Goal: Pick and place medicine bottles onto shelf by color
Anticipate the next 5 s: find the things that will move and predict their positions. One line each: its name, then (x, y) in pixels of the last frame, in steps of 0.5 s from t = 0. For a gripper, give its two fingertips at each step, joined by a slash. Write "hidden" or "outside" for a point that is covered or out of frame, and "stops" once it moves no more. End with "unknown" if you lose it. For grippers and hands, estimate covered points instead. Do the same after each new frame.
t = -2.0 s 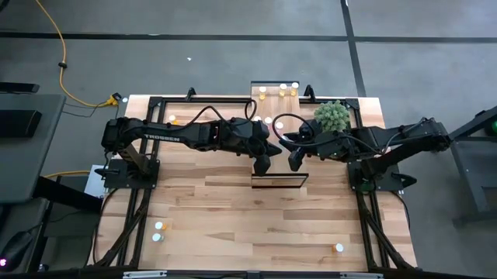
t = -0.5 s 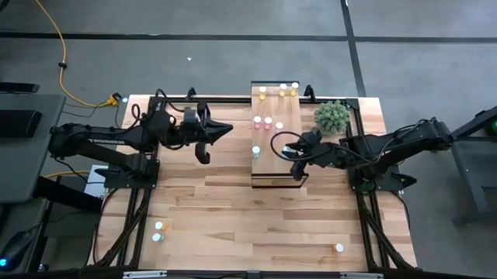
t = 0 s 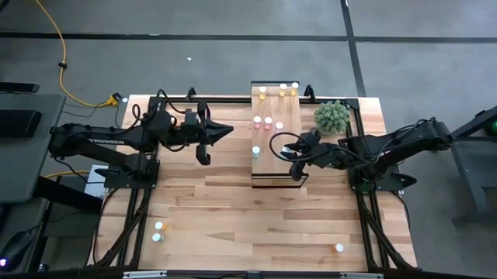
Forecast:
teal bottle with white cap: (288, 151) (279, 152) (273, 154) (269, 154) stops
robot's left gripper: (233, 129)/(233, 129) (229, 126)/(229, 126) (210, 119)/(210, 119) (208, 117)/(208, 117) (208, 116)/(208, 116) (208, 115)/(208, 115) (207, 115)/(207, 115) (210, 127)/(210, 127) (208, 138)/(208, 138) (208, 140)/(208, 141) (209, 138)/(210, 147)
robot's right gripper: (281, 152)/(284, 147) (272, 152)/(275, 147) (268, 154)/(271, 148) (263, 157)/(266, 151) (262, 154)/(265, 148) (262, 157)/(267, 145) (282, 159)/(286, 146) (303, 157)/(305, 146) (303, 162)/(304, 148) (304, 160)/(305, 147) (304, 155)/(304, 154)

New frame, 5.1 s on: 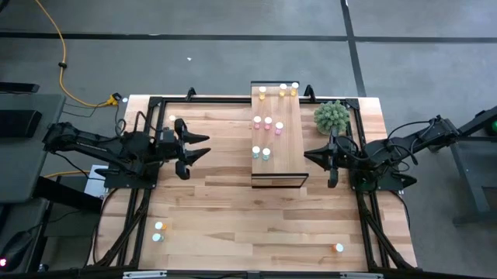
teal bottle with white cap: (158, 237) (158, 237) hidden hidden hidden hidden hidden hidden hidden (221, 198) (253, 165)
robot's left gripper: (210, 139)/(211, 149) (208, 164)/(208, 178) (160, 227)/(169, 238) (148, 230)/(157, 240) (152, 236)/(161, 245) (153, 235)/(162, 243) (154, 236)/(160, 242) (151, 239)/(155, 244) (163, 243)/(166, 248) (214, 192)/(217, 196) (247, 160)/(248, 165)
robot's right gripper: (304, 154)/(304, 154) (304, 153)/(304, 153) (304, 160)/(304, 160) (304, 161)/(304, 161) (304, 161)/(304, 161) (304, 161)/(304, 161) (304, 160)/(304, 160) (304, 160)/(304, 160) (304, 160)/(304, 160) (296, 170)/(296, 170) (272, 159)/(272, 159)

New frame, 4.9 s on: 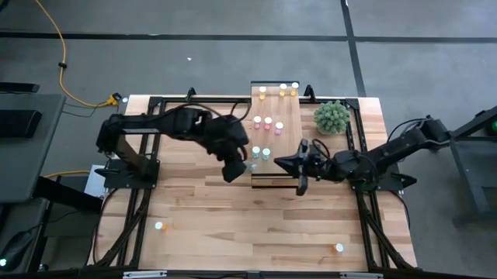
teal bottle with white cap: (252, 167) (259, 156) (265, 146) (271, 137) (275, 133) (280, 147) hidden hidden hidden hidden hidden
robot's left gripper: (244, 162)/(245, 167) (262, 146)/(263, 152) (268, 137)/(270, 143) (273, 133)/(275, 139) (277, 127)/(279, 133) (284, 143)/(286, 149) (289, 156)/(291, 163) (282, 149)/(285, 155) stops
robot's right gripper: (274, 160)/(274, 160) (266, 144)/(266, 144) (266, 140)/(266, 140) (276, 137)/(276, 137) (278, 138)/(278, 138) (307, 132)/(307, 132) (313, 131)/(313, 131) stops

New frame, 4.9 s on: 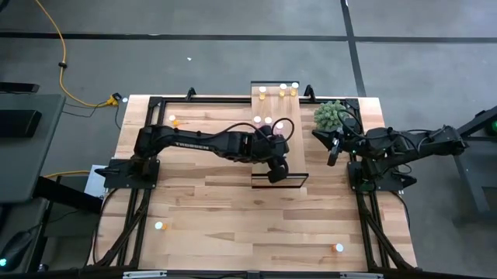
robot's left gripper: (283, 150)/(285, 156) (283, 150)/(285, 156) (282, 146)/(287, 160) (285, 137)/(290, 154) (244, 126)/(248, 144) (202, 122)/(201, 140) (194, 120)/(194, 136) (199, 128)/(200, 138) (201, 146)/(201, 147) stops
robot's right gripper: (312, 132)/(312, 132) (312, 132)/(312, 132) (312, 132)/(312, 132) (312, 132)/(312, 132) (310, 139)/(310, 139) (311, 132)/(311, 132) (308, 133)/(309, 130) (317, 180)/(318, 171) (328, 212)/(334, 206) (341, 243)/(352, 238) (335, 251)/(346, 247)

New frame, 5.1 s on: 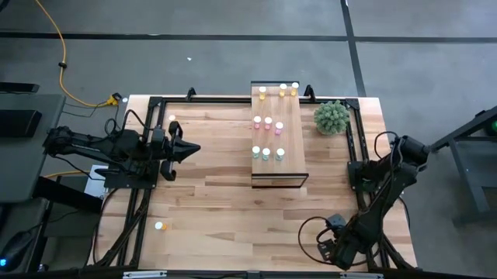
orange bottle with white cap: hidden hidden hidden hidden hidden hidden hidden hidden (287, 225) (279, 173) (276, 139)
robot's left gripper: (201, 148)/(201, 148) (201, 147)/(201, 147) (201, 147)/(201, 147) (201, 147)/(201, 147) (201, 146)/(201, 146) (201, 146)/(201, 146) (201, 146)/(201, 146) (201, 146)/(201, 146) (201, 145)/(201, 145) (198, 128)/(198, 128) (243, 127)/(243, 127)
robot's right gripper: (334, 251)/(345, 246) (335, 250)/(345, 245) (335, 250)/(344, 246) (336, 250)/(344, 246) (336, 251)/(344, 247) (336, 251)/(344, 248) (337, 251)/(343, 248) (333, 252)/(338, 249) (293, 228)/(295, 225) (284, 169)/(286, 165) (281, 145)/(283, 140)

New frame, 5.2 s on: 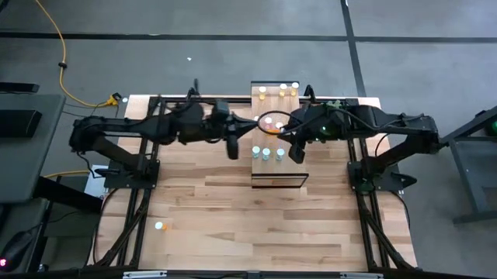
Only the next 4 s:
orange bottle with white cap: (276, 131) (272, 122) (271, 117) (268, 116) (265, 117) (263, 117) stops
robot's left gripper: (258, 123)/(258, 123) (269, 112)/(269, 112) (268, 113)/(268, 113) (264, 110)/(264, 110) (253, 99)/(253, 99) (263, 106)/(263, 106) (262, 108)/(262, 108) stops
robot's right gripper: (279, 137)/(280, 131) (275, 126)/(277, 121) (273, 120)/(275, 115) (271, 120)/(273, 114) (273, 122)/(275, 117) (265, 124)/(267, 119) (264, 118)/(266, 112) (262, 116)/(265, 110) (261, 113)/(264, 107)

